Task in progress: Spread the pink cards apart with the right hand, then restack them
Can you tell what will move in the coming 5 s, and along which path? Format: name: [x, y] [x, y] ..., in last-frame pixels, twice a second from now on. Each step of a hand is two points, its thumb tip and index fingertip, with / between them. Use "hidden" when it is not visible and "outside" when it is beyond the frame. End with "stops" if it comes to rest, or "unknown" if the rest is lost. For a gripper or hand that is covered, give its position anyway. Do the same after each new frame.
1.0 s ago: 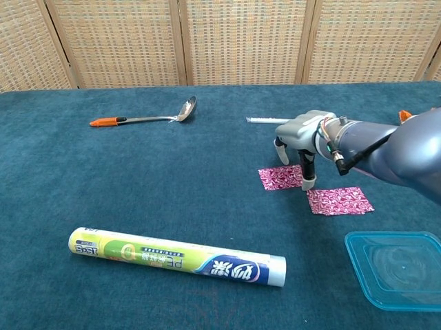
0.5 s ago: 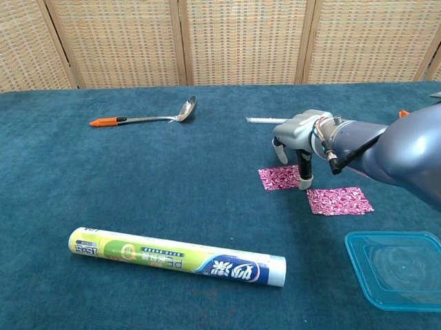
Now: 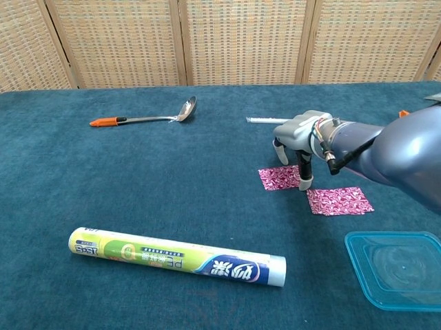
pink patterned card: [285, 177] [285, 177] [285, 177] [285, 177] [284, 177] [283, 177] [281, 173] [299, 168] [319, 169] [333, 179] [337, 186]
silver robot hand: [302, 188]/[286, 163] [303, 189]/[287, 163] [303, 189]/[287, 163] [302, 188]/[287, 163] [301, 188]/[287, 163] [301, 188]/[287, 164] [299, 184]/[286, 160] [317, 175]/[306, 157] [339, 173]/[329, 159] [356, 183]/[344, 168] [362, 193]/[346, 173]

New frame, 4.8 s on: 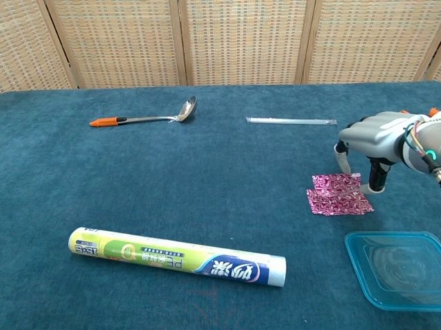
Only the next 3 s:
pink patterned card: [337, 184] [337, 189] [338, 195] stops
silver robot hand: [362, 189]/[347, 172] [364, 197]/[346, 173] [369, 196]/[347, 167] [371, 178]/[349, 145] [371, 141]/[354, 109] outside outside

